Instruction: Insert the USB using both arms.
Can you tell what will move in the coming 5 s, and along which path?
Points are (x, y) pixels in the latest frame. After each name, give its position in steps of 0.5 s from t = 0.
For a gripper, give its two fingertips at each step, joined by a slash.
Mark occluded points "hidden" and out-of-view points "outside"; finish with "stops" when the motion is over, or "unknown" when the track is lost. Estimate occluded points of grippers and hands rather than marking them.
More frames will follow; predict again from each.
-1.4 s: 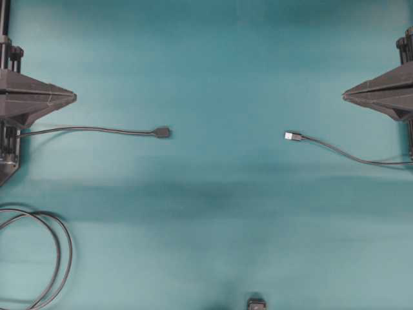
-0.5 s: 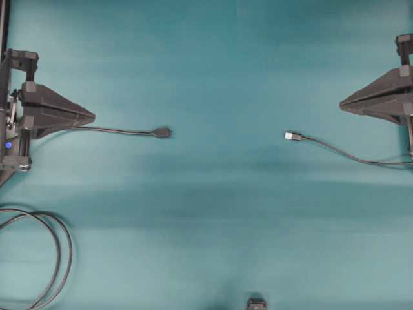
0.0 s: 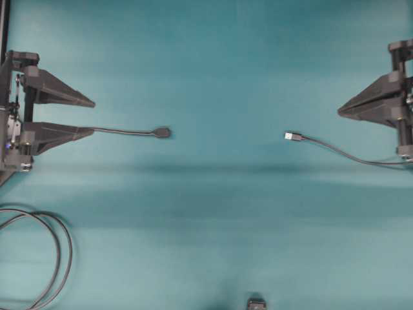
left gripper: (95, 105)/(94, 131) (103, 106)/(103, 135) (111, 108)/(112, 139) (120, 110)/(122, 143) (129, 114)/(130, 145) (130, 113)/(130, 144) (131, 112)/(131, 143) (137, 114)/(137, 145) (152, 116)/(153, 146) (159, 119)/(159, 147) (161, 123)/(161, 144)
right gripper: (338, 110)/(339, 114) (325, 111)/(325, 123) (312, 111)/(311, 132) (299, 112)/(297, 141) (296, 116)/(292, 139) (295, 119)/(291, 139) (296, 122)/(292, 140) (296, 128)/(293, 140) (297, 135)/(296, 142) stops

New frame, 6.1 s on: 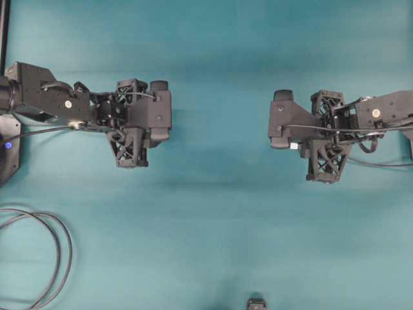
black USB socket connector: (161, 132) hidden (145, 139) (137, 144) (146, 147) (172, 138) (192, 126) (201, 122) (206, 122) (207, 124) (207, 125)
silver-tipped USB plug: (299, 147) (299, 143) hidden (283, 79) (286, 74) (282, 75) (266, 87) (250, 98) (241, 103) (232, 108) (226, 113)
left gripper: (162, 128)/(162, 138) (161, 129)/(161, 137) (148, 138)/(148, 143) (144, 140)/(141, 147) (152, 143)/(147, 150) (176, 134)/(171, 140) (196, 123)/(192, 128) (205, 119)/(201, 124) (211, 118)/(206, 124) (212, 121)/(207, 127) (212, 122)/(207, 128)
right gripper: (301, 143)/(300, 150) (301, 140)/(301, 147) (298, 109)/(298, 114) (290, 85)/(288, 91) (290, 68)/(287, 75) (286, 69)/(283, 75) (270, 80)/(268, 86) (253, 91)/(251, 96) (244, 96)/(241, 102) (235, 101)/(232, 107) (228, 105)/(226, 110)

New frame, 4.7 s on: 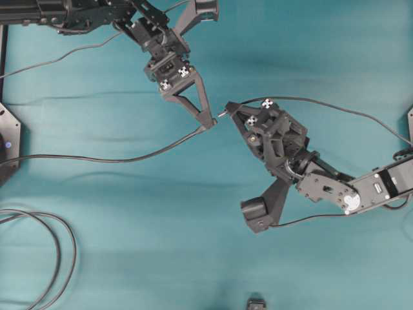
black USB socket connector: (207, 125) (207, 125) (207, 125) (208, 125) (209, 126) (213, 129) (212, 132) (212, 132) (214, 130) stops
silver-tipped USB plug: (226, 112) (225, 113) (225, 115) (225, 116) (226, 117) (227, 118) (224, 123) (225, 125) (228, 123) stops
left gripper: (212, 122)/(207, 128) (212, 123)/(207, 128) (213, 122)/(208, 128) (214, 122)/(209, 127) (215, 122)/(211, 128) (219, 125)/(215, 130) (218, 128)/(214, 133) (219, 128)/(214, 133) (222, 127)/(217, 131) stops
right gripper: (230, 104)/(227, 110) (228, 105)/(226, 110) (228, 107)/(226, 112) (228, 109)/(225, 115) (227, 110)/(225, 116) (226, 111)/(223, 117) (223, 117)/(221, 123) (224, 120)/(222, 125) (226, 119)/(224, 124) (226, 118)/(225, 123) (226, 117)/(228, 139)

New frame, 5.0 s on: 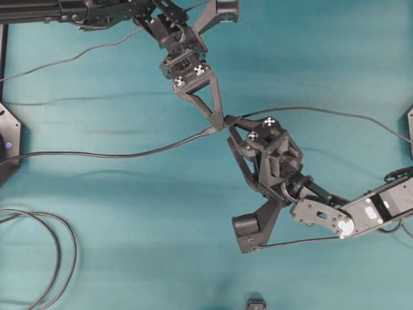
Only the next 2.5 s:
silver-tipped USB plug: (230, 122) (233, 121) (228, 121) (229, 126) (232, 133) (232, 133)
left gripper: (223, 125)/(219, 130) (228, 124)/(223, 129) (220, 123)/(216, 128) (216, 124)/(215, 130) (218, 127)/(218, 141) (216, 118)/(216, 142)
right gripper: (226, 117)/(228, 139) (235, 123)/(233, 143) (273, 114)/(260, 143) (302, 99)/(284, 133) (310, 93)/(290, 127) (323, 88)/(302, 122)

